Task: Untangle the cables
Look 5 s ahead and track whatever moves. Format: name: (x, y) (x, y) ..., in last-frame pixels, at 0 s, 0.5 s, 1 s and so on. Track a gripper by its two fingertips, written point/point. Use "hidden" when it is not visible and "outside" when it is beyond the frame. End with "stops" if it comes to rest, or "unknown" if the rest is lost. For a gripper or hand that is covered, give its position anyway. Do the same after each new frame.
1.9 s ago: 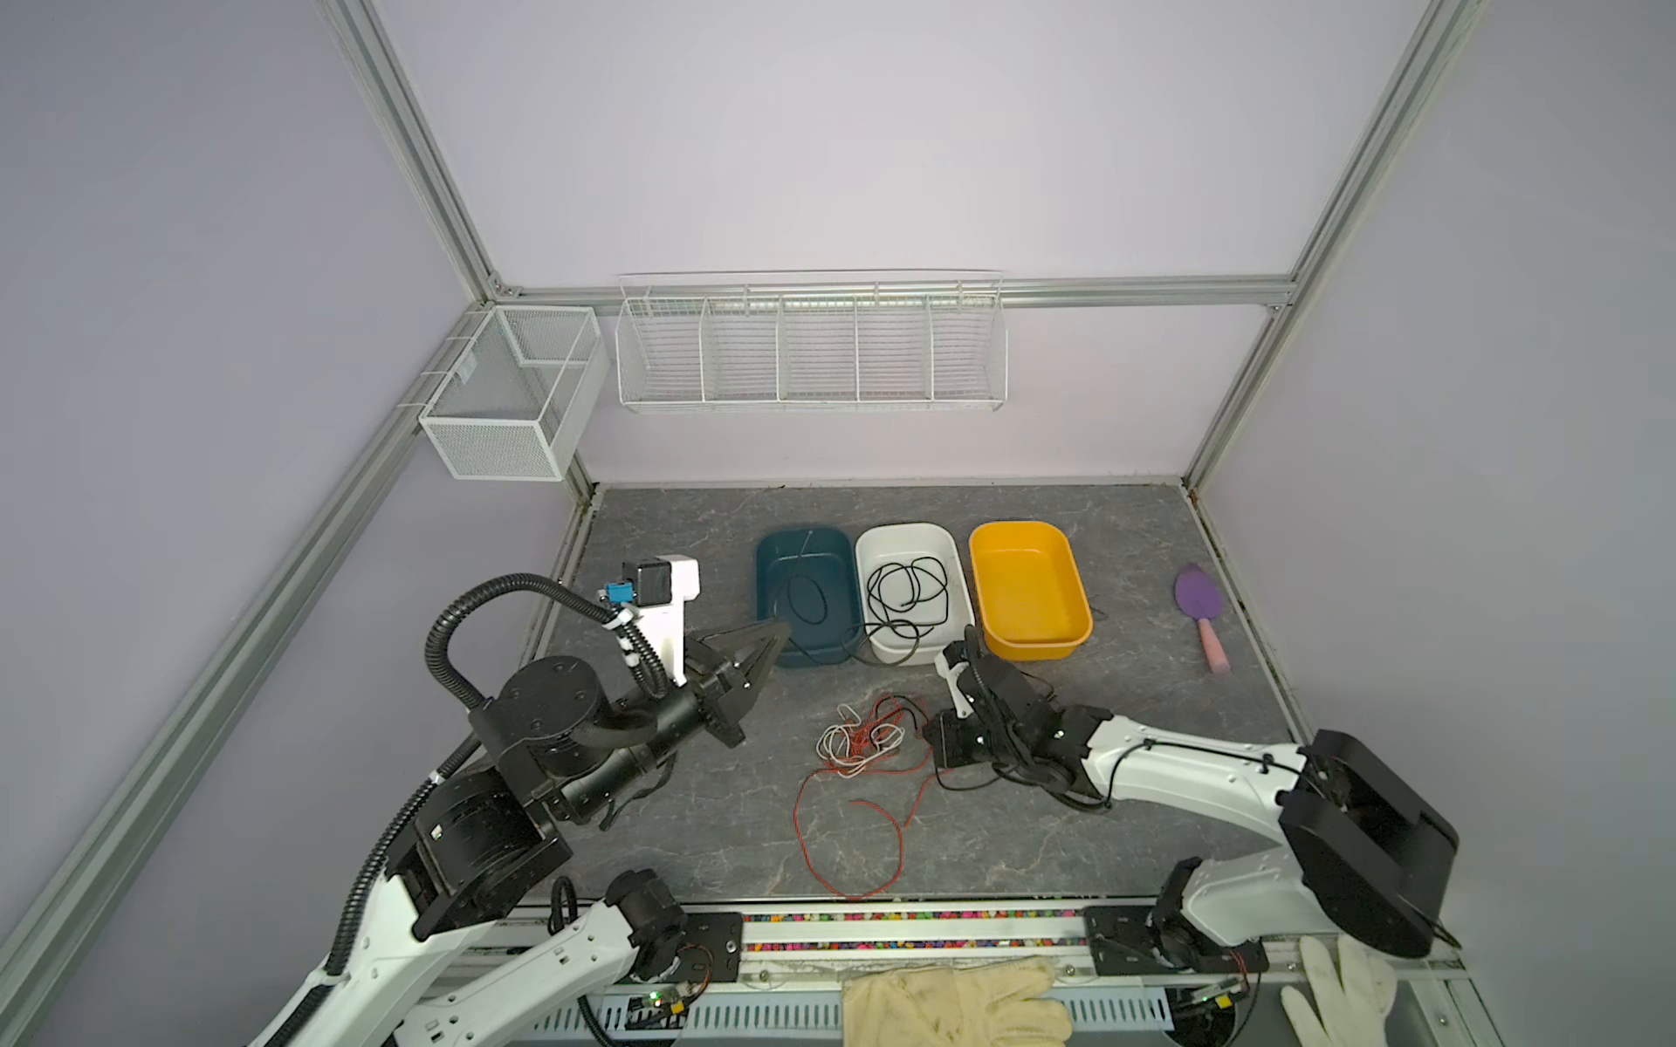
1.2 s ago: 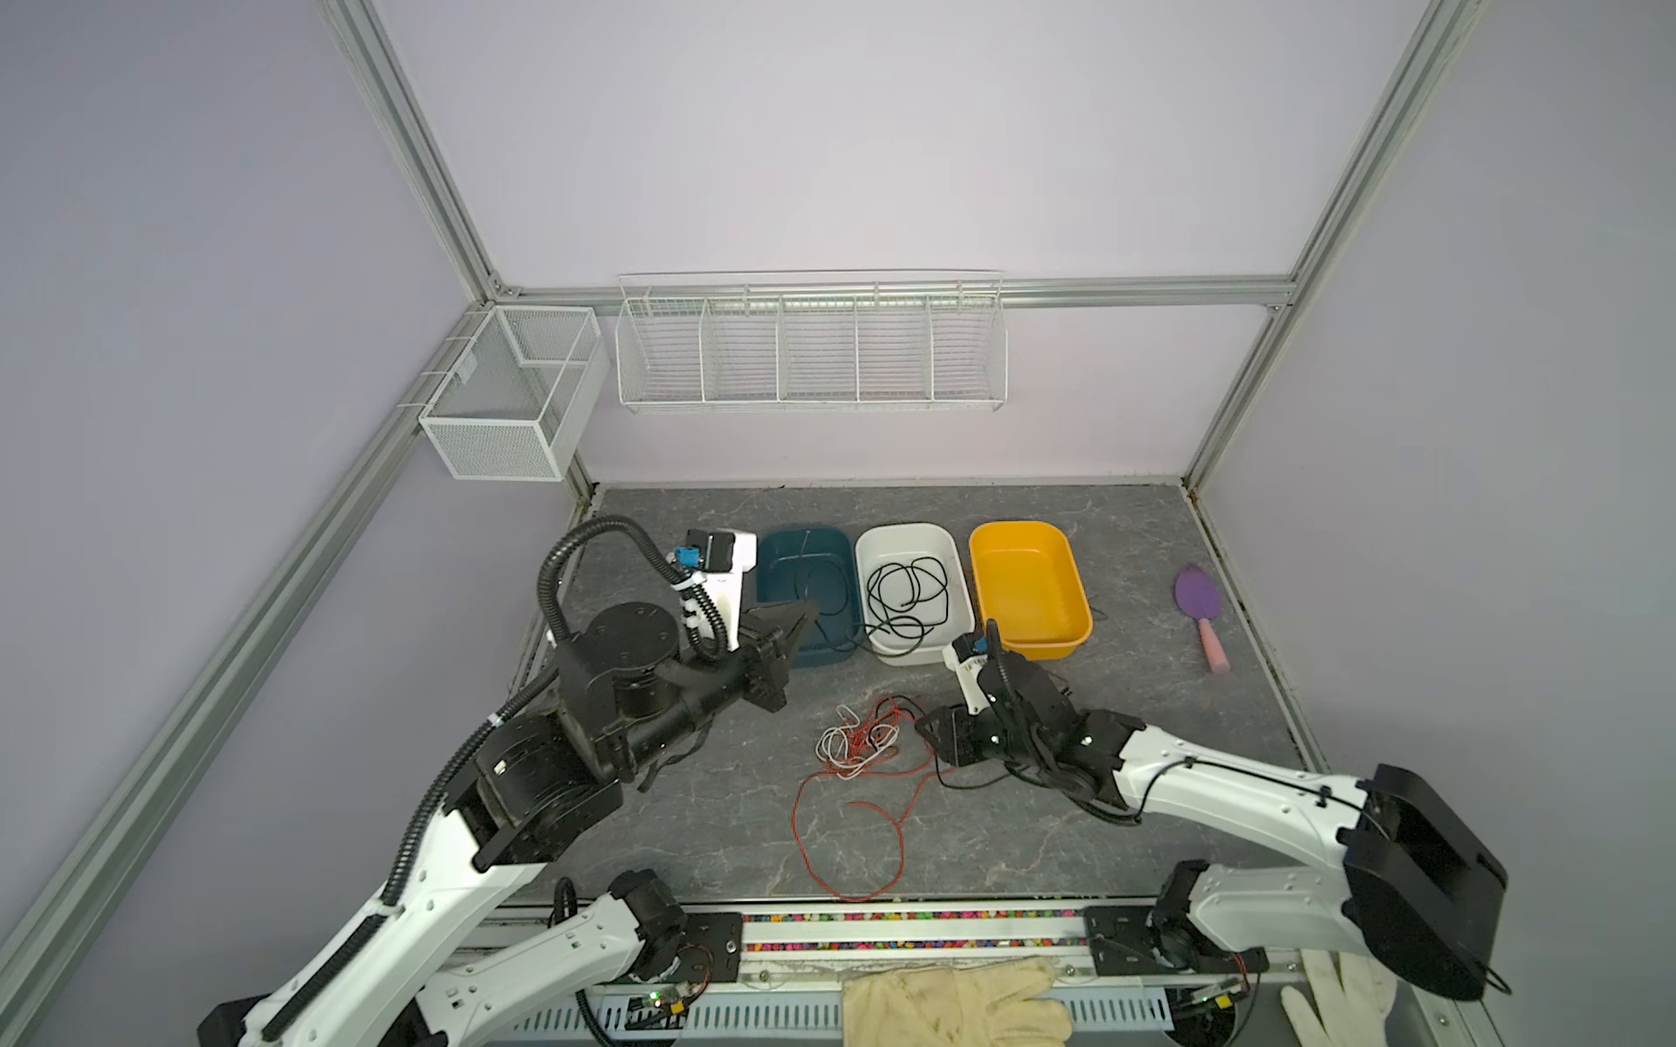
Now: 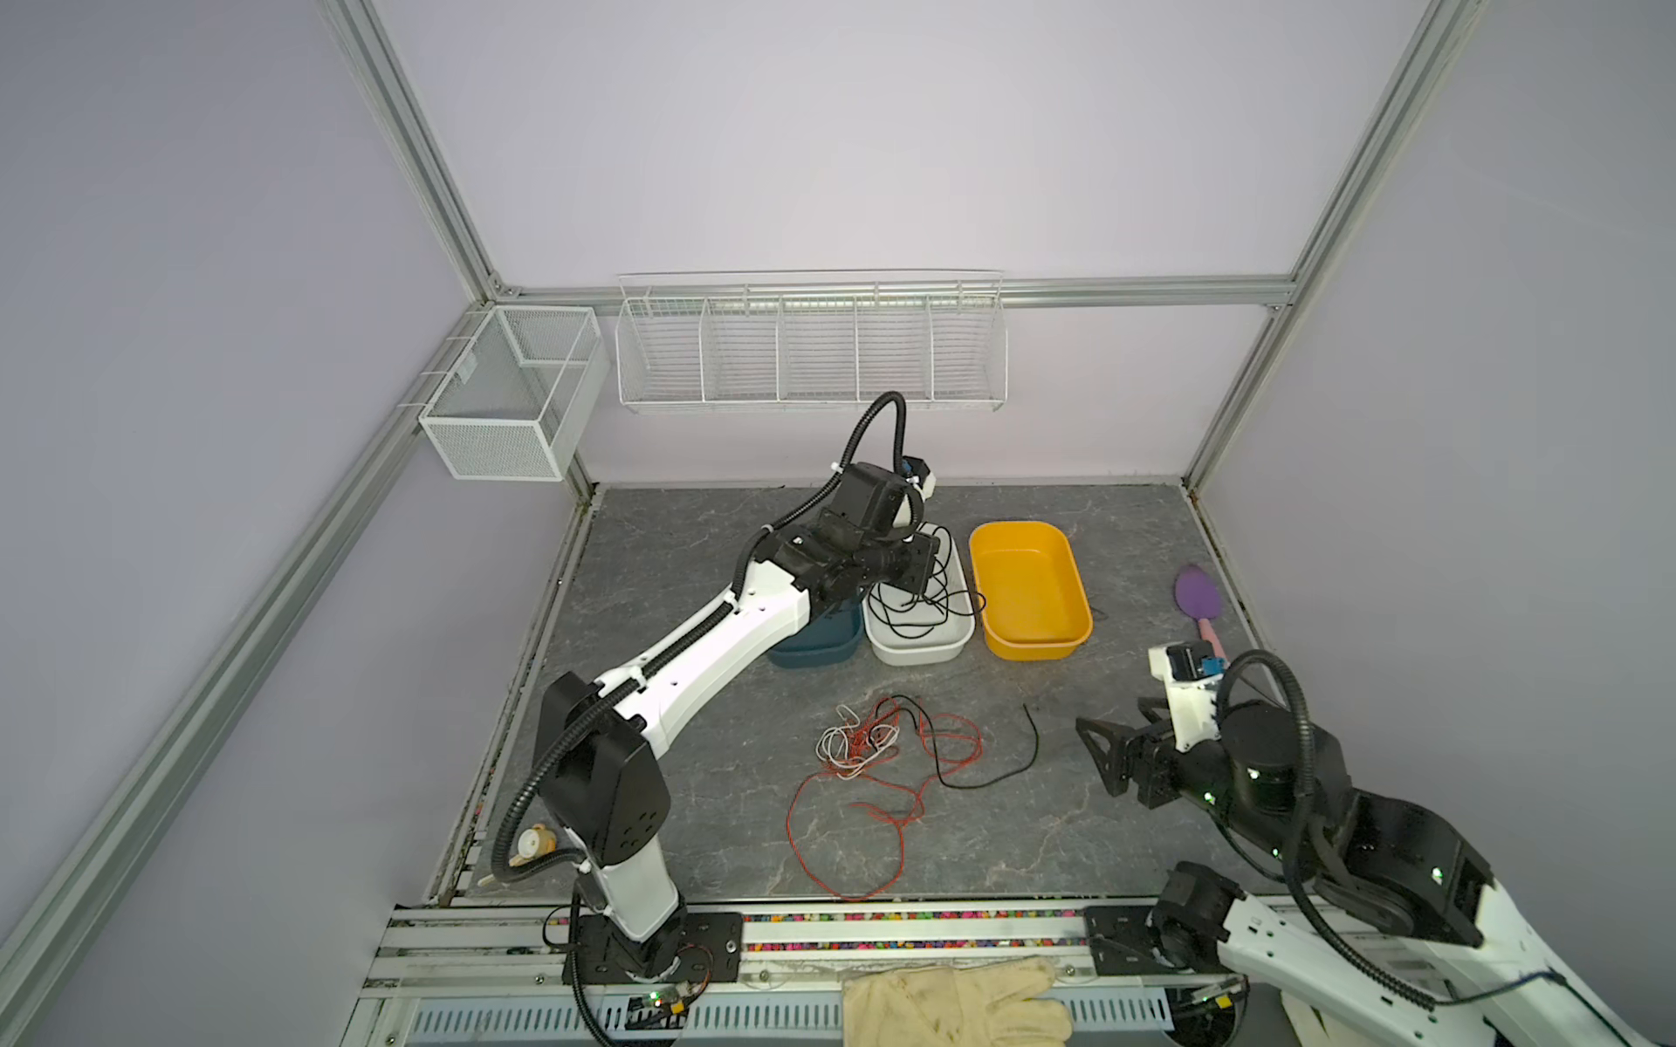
left gripper: (938, 547)/(935, 555) (943, 551)/(939, 559) (940, 565)/(935, 573) (938, 576)/(928, 584) (936, 588)/(921, 595) (935, 583)/(914, 592) (898, 598)/(874, 611) (848, 669)/(828, 688) (846, 718)/(826, 739) (851, 727)/(832, 750) (851, 733)/(833, 759)
right gripper: (1076, 720)/(1113, 793) (1099, 729)/(1137, 806) (1095, 730)/(1131, 806) (1092, 729)/(1128, 805) (1089, 728)/(1125, 804) (1085, 728)/(1122, 802) (1055, 730)/(1092, 795) (995, 733)/(1031, 784) (932, 723)/(963, 766) (905, 714)/(930, 751) (904, 709)/(922, 741)

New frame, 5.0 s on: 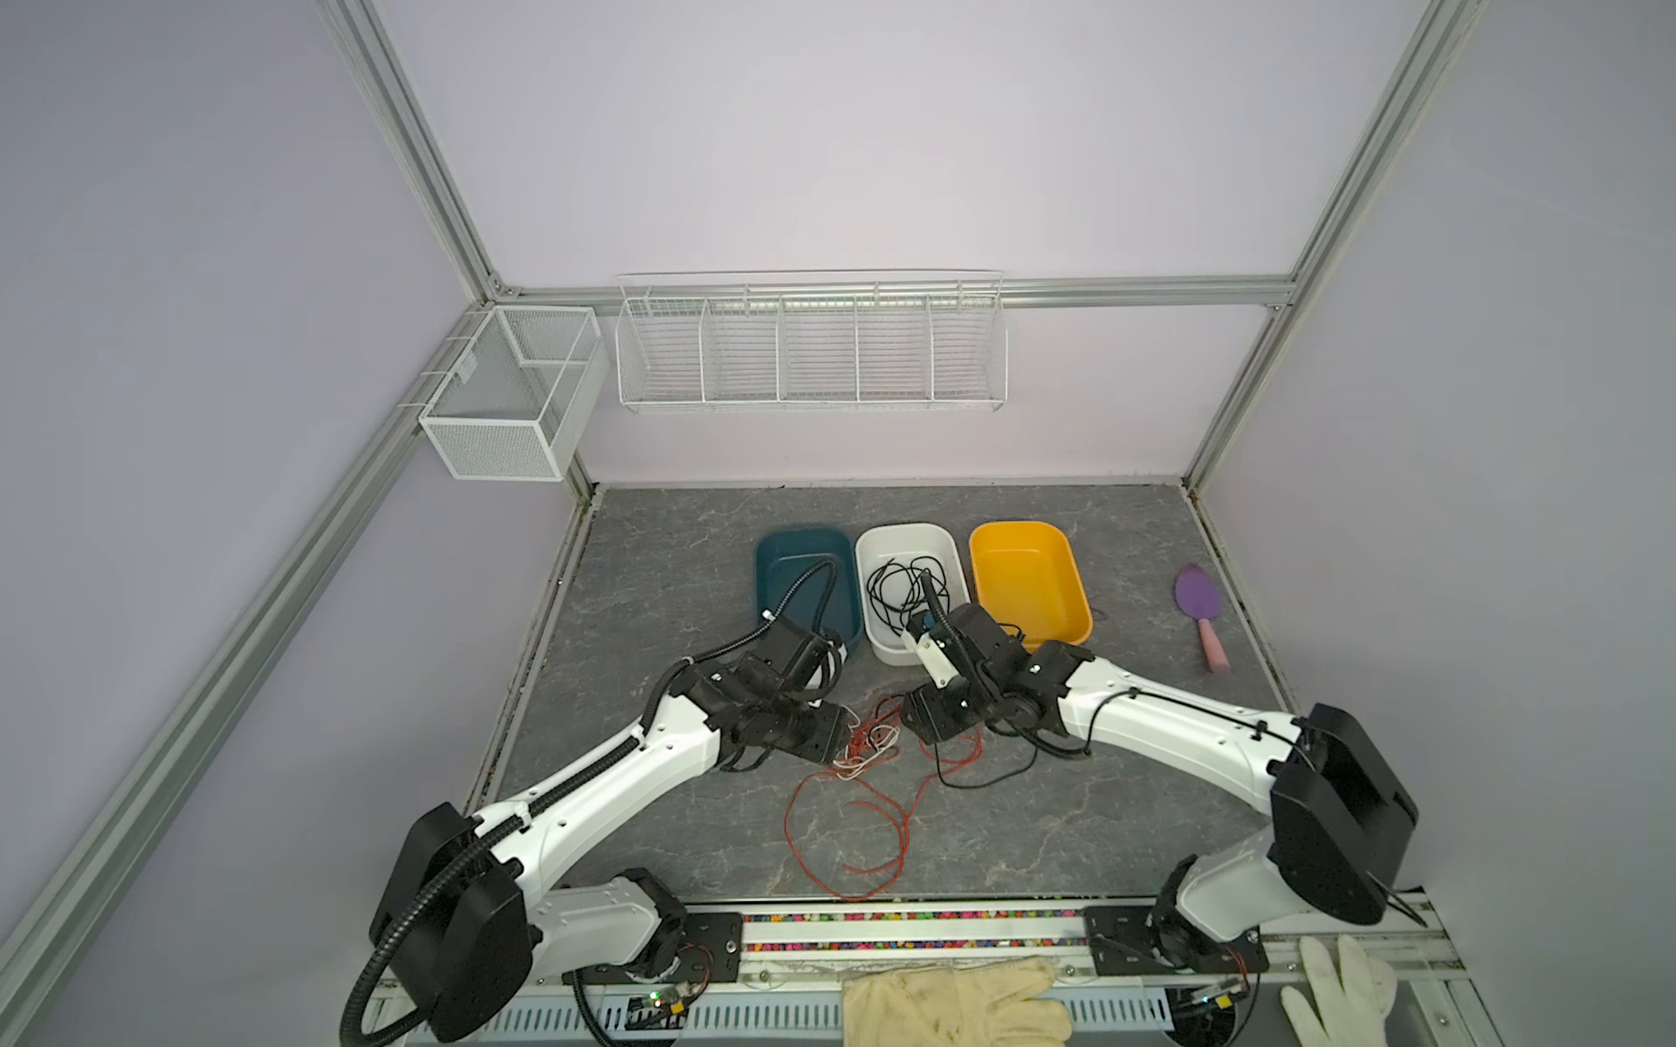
black cable: (953, 743) (953, 743) (953, 743) (947, 727) (942, 710) (944, 696) (958, 690) (975, 687) (993, 681) (1016, 673) (1040, 670)
white cable: (856, 741) (856, 741) (859, 741) (862, 741) (867, 739) (875, 734) (885, 734) (897, 736) stops
left gripper: (851, 733)/(833, 759) (856, 741)/(838, 767) (880, 762)/(864, 785) (890, 763)/(876, 787) (897, 763)/(884, 788) (901, 759)/(889, 784) (906, 753)/(896, 776) (906, 753)/(898, 774) (904, 761)/(896, 782) (904, 759)/(896, 780) (875, 751)/(870, 770)
right gripper: (904, 709)/(922, 741) (906, 717)/(919, 738) (911, 720)/(919, 730) (926, 700)/(932, 709) (942, 680)/(946, 688) (958, 663)/(961, 671) (975, 656)/(978, 664) (997, 652)/(999, 660) (1018, 643)/(1021, 650) (1053, 631)/(1055, 639) (1087, 631)/(1089, 639)

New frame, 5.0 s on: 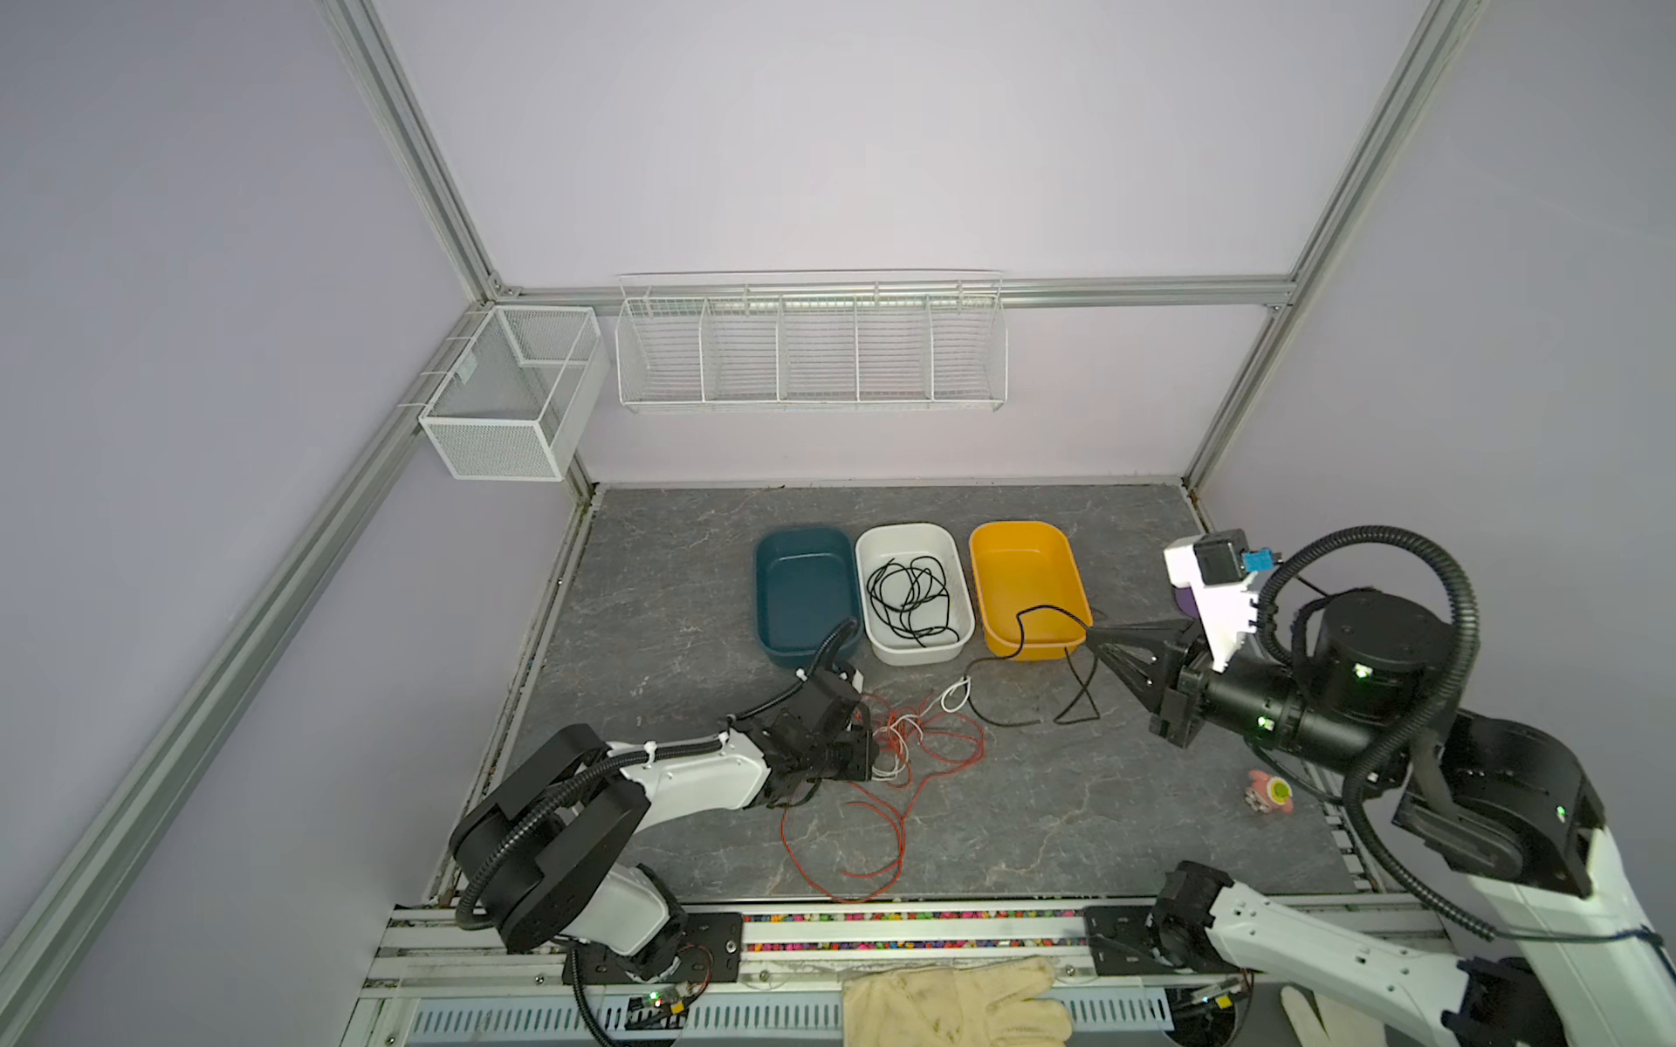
black cable: (1040, 670) (1082, 660) (1088, 673) (1053, 669) (1011, 661) (973, 629) (940, 597) (919, 583) (913, 584) stops
red cable: (914, 746) (893, 733) (879, 728) (864, 731) (848, 735) stops
white cable: (904, 733) (888, 725) (874, 730) (857, 734) (840, 738) stops
left gripper: (875, 751)/(870, 770) (854, 743)/(848, 762) (842, 732)/(837, 750) (834, 714)/(829, 736) (826, 696)/(821, 722) (811, 642)/(810, 682) (784, 593)/(793, 650) (765, 588)/(776, 644) stops
right gripper: (1087, 631)/(1089, 639) (1150, 639)/(1152, 647) (1138, 643)/(1141, 651) (1088, 633)/(1090, 640) (1031, 619)/(1034, 627) (988, 585)/(990, 593) (954, 541)/(956, 549) (927, 522)/(930, 530) (915, 529)/(918, 537) (913, 544)/(916, 552) (917, 555)/(921, 565)

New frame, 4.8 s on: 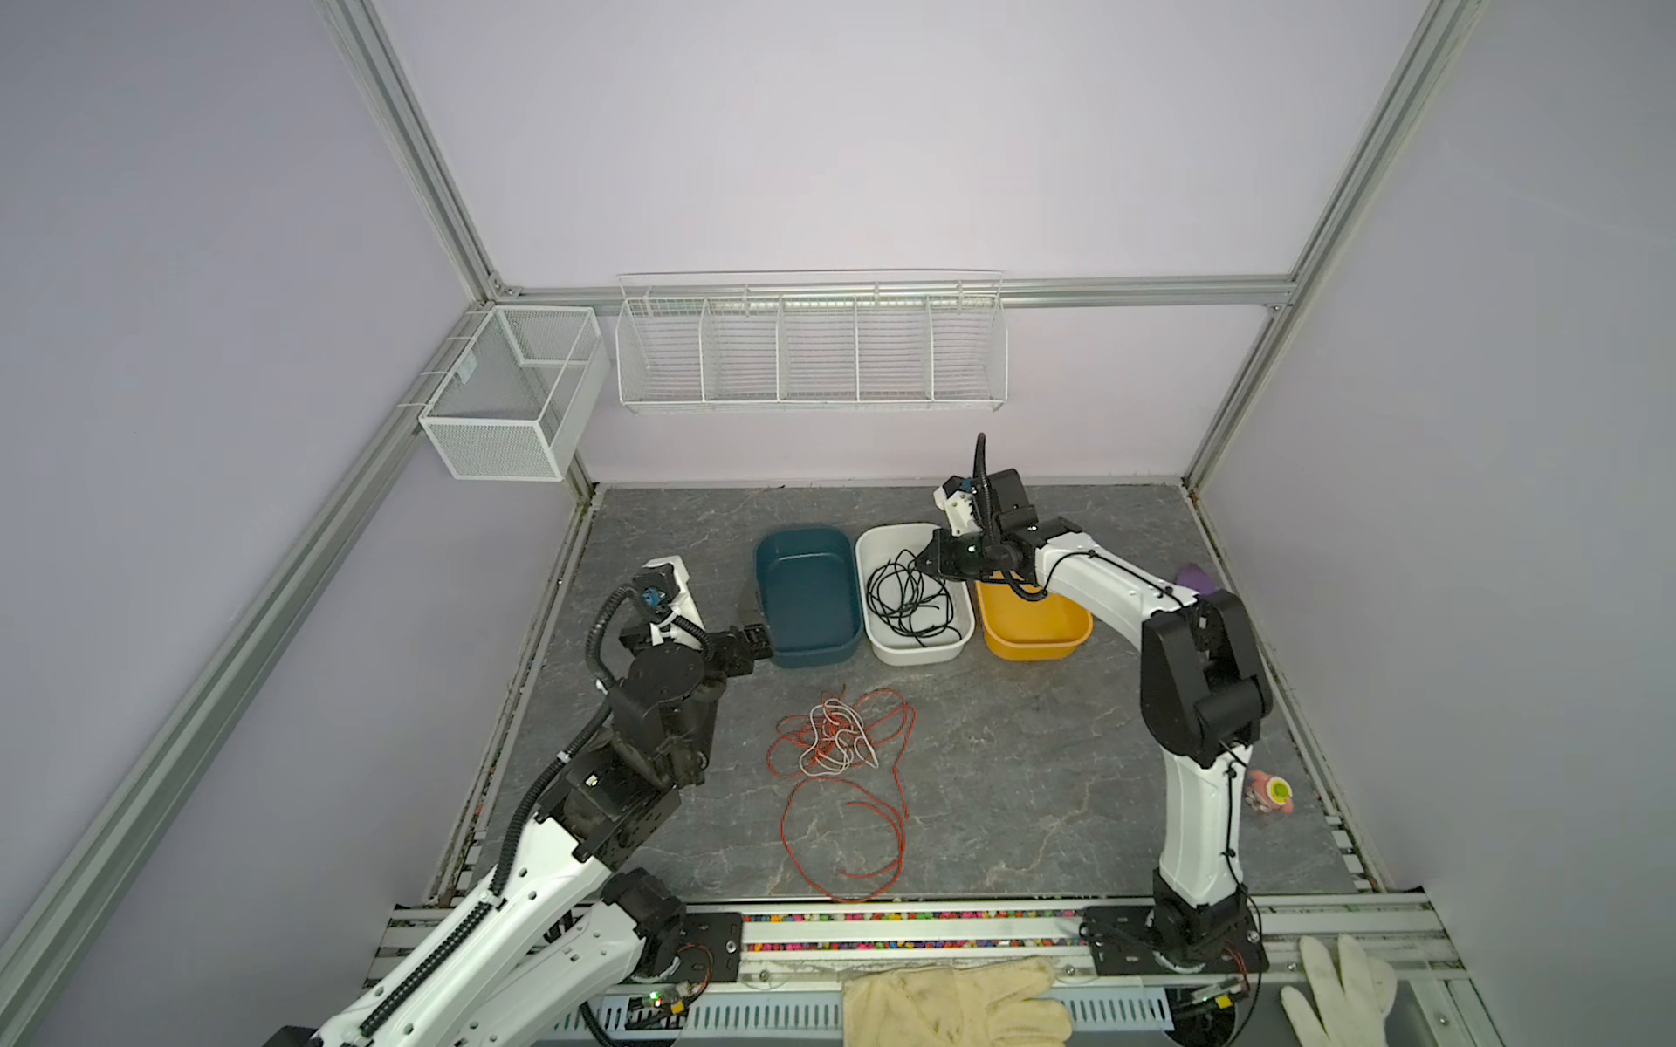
right gripper: (917, 555)/(919, 563) (919, 555)/(924, 569) (923, 546)/(932, 565) (925, 540)/(940, 565) (906, 662)/(928, 694) (885, 801)/(914, 840) (886, 825)/(908, 866) (879, 829)/(898, 864) (877, 835)/(892, 864) (893, 841)/(903, 859) (935, 797)/(944, 813)

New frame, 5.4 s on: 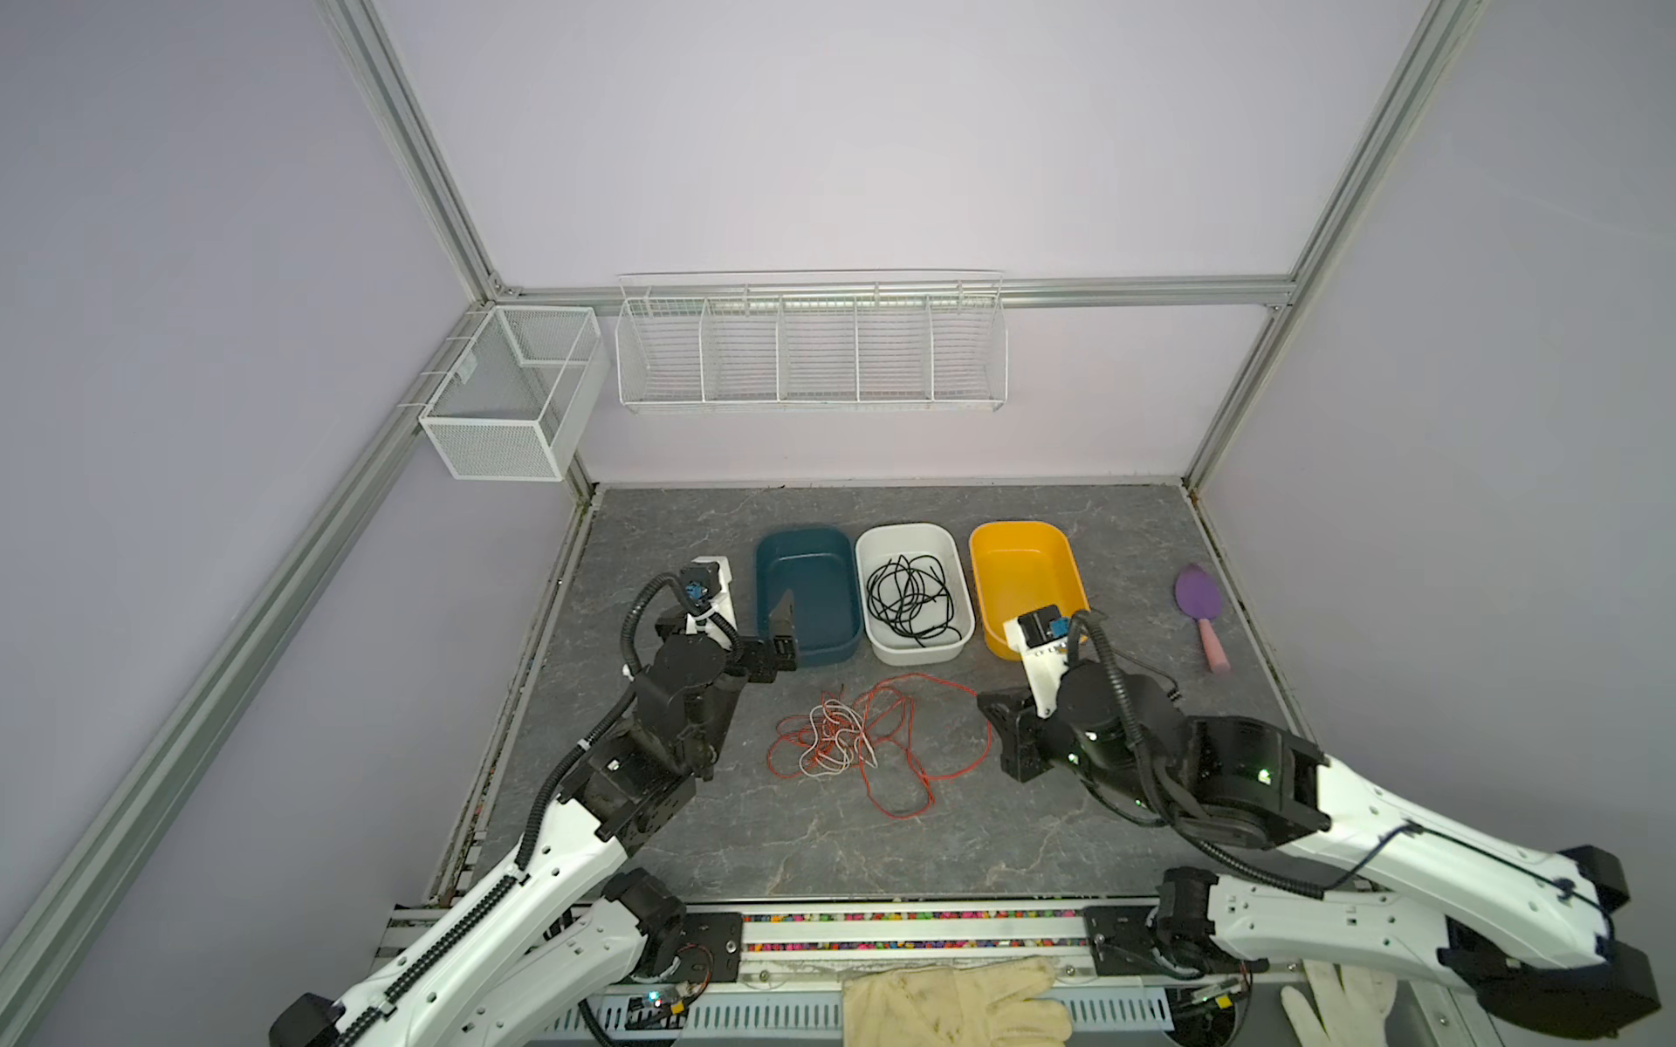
red cable: (924, 749) (961, 678) (1008, 628) (1033, 589) (1056, 547) (1044, 551) (1031, 570) (1030, 580) (1028, 589) (1027, 597) (1027, 605)
left gripper: (788, 592)/(796, 654) (791, 592)/(799, 654) (796, 594)/(801, 657) (798, 596)/(803, 659) (799, 597)/(804, 660) (802, 597)/(805, 660) (805, 600)/(807, 663) (810, 605)/(811, 665) (816, 609)/(814, 668) (825, 615)/(822, 673) (838, 626)/(833, 673)
right gripper: (977, 696)/(982, 704) (1013, 618)/(1016, 626) (1058, 555)/(1061, 563) (1088, 506)/(1091, 514) (1110, 471)/(1112, 480) (1094, 479)/(1095, 489) (1068, 514)/(1071, 522) (1054, 533)/(1058, 543) (1040, 553)/(1045, 564) (1027, 565)/(1034, 581) (1032, 544)/(1034, 573)

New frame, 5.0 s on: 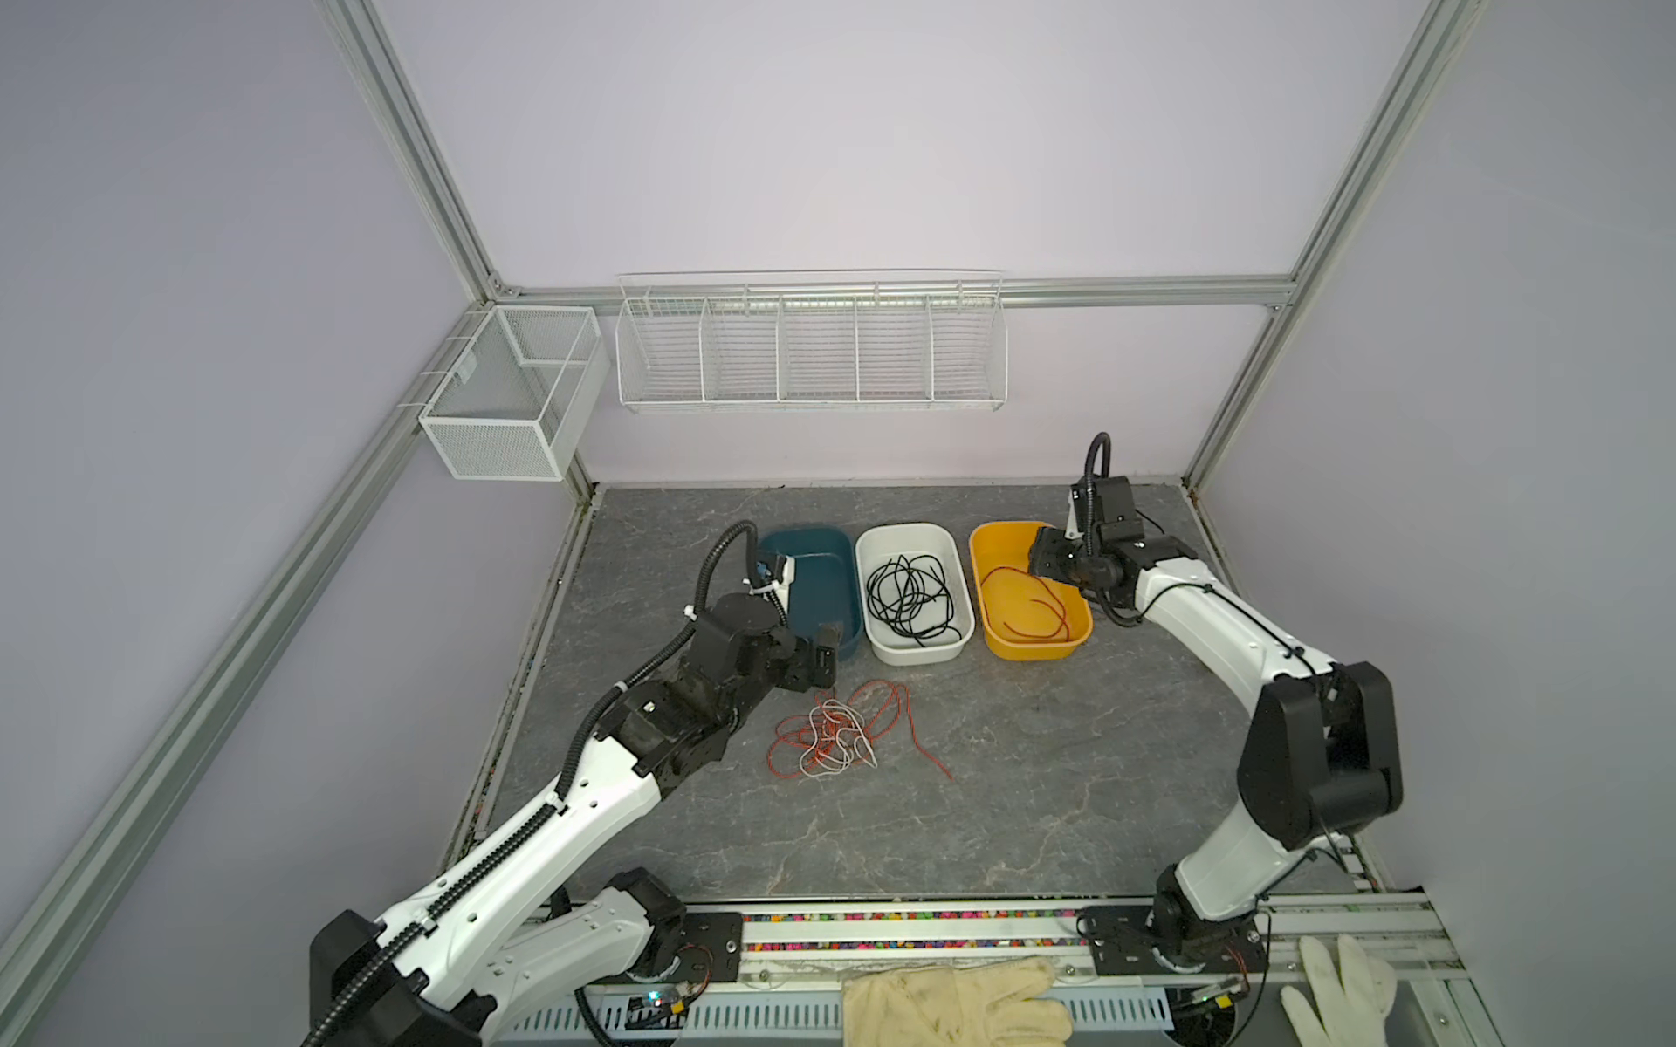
red cable: (851, 733) (851, 733) (851, 733) (851, 733) (851, 733) (848, 733) (848, 728) (853, 721) (856, 712) (859, 696) (862, 678)
left gripper: (838, 626)/(833, 673) (830, 686)/(828, 722) (829, 693)/(825, 728) (828, 699)/(823, 734) (835, 696)/(830, 730) (846, 696)/(841, 717) (848, 691)/(846, 701) (853, 682)/(852, 691) (843, 657)/(843, 665) (838, 633)/(841, 641) (843, 623)/(846, 631)
right gripper: (1032, 544)/(1034, 573) (953, 605)/(974, 639) (925, 671)/(951, 707) (897, 737)/(927, 775) (880, 764)/(914, 806) (885, 767)/(919, 811) (885, 775)/(924, 822) (883, 773)/(929, 824) (890, 772)/(940, 827) (880, 780)/(935, 835) (872, 780)/(924, 832)

